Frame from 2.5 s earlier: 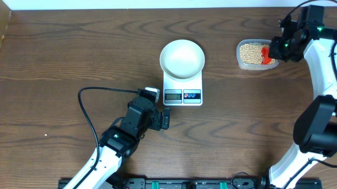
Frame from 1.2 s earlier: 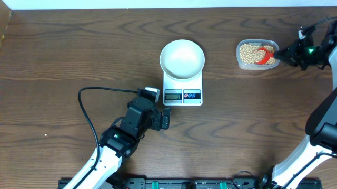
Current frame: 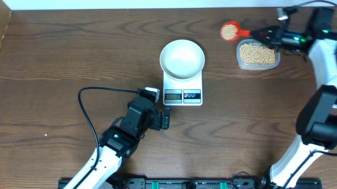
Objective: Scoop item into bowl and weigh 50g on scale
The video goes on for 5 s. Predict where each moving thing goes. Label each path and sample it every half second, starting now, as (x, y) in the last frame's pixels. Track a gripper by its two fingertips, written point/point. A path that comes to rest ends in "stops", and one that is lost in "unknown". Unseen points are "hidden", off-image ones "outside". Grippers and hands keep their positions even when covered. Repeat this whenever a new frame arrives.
red plastic scoop: (234, 32) (202, 42) (195, 55) (191, 55) (194, 54) (229, 42) (257, 33) (253, 33) (254, 35) (259, 36) (253, 38)
robot's right gripper: (247, 33)/(247, 33) (209, 41)/(209, 41) (205, 52)/(205, 52) (194, 53)/(194, 53) (194, 46)/(194, 46) (250, 33)/(250, 33) (267, 34)/(267, 34) (266, 35)/(266, 35) (267, 36)/(267, 36) (270, 38)/(270, 38) (263, 39)/(263, 39)

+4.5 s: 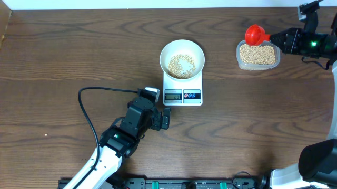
red plastic scoop: (259, 36) (253, 38) (250, 41) (241, 45) (242, 46) (242, 46) (246, 48) (246, 49) (246, 49) (245, 49) (246, 38)
robot's right gripper: (270, 38)/(270, 38) (263, 39)/(263, 39) (257, 41)/(257, 41) (246, 45)/(246, 45) (246, 46)/(246, 46) (245, 45)/(245, 45) (250, 48)/(250, 48) (249, 48)/(249, 48) (248, 48)/(248, 48) (248, 49)/(248, 49) (248, 40)/(248, 40)

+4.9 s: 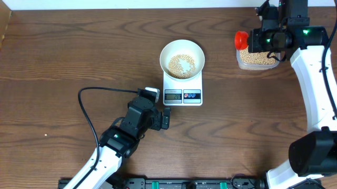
red plastic scoop: (245, 40) (246, 30) (260, 28) (265, 32) (265, 39) (260, 48) (258, 52) (265, 52) (268, 47) (253, 41) (222, 41)
robot's right gripper: (248, 40)/(248, 40) (249, 31)/(249, 31) (260, 29)/(260, 29) (263, 32)/(263, 32) (268, 40)/(268, 40) (259, 46)/(259, 46) (256, 49)/(256, 49) (275, 49)/(275, 49) (288, 46)/(288, 46) (265, 41)/(265, 41) (235, 36)/(235, 36)

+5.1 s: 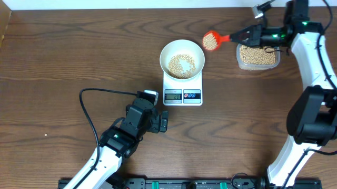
red plastic scoop: (216, 40) (198, 53) (194, 53) (189, 53) (196, 45) (193, 46) (192, 53) (190, 56) (194, 50) (192, 52) (193, 48)
robot's right gripper: (229, 38)/(229, 38) (206, 50)/(206, 50) (197, 51)/(197, 51) (193, 50)/(193, 50) (210, 38)/(210, 38) (204, 42)/(204, 42) (200, 48)/(200, 48) (195, 52)/(195, 52) (196, 48)/(196, 48) (195, 49)/(195, 49) (196, 46)/(196, 46)

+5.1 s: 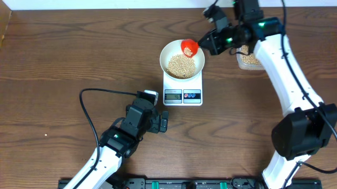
red plastic scoop: (193, 47) (196, 41) (217, 42) (266, 44) (272, 51) (265, 46) (262, 51) (265, 55) stops
robot's right gripper: (201, 43)/(201, 43) (209, 37)/(209, 37) (214, 35)/(214, 35) (275, 41)/(275, 41) (269, 45)/(269, 45) (266, 39)/(266, 39) (266, 49)/(269, 50) (268, 56)/(285, 67) (275, 55)/(299, 66) (291, 72)/(324, 81) (283, 86)/(322, 85)

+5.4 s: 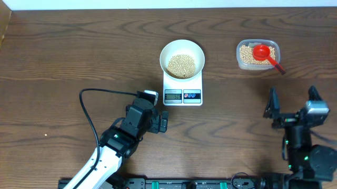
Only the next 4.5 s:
robot's left gripper: (143, 107)/(167, 113) (143, 107)/(167, 113) (143, 107)/(167, 113) (143, 107)/(167, 113) (143, 107)/(167, 113) (139, 101)/(164, 108) (110, 94)/(137, 103) (99, 104)/(127, 109) (95, 105)/(123, 107) (94, 105)/(123, 107)
robot's right gripper: (272, 88)/(308, 87) (260, 100)/(292, 99) (254, 105)/(284, 104) stops

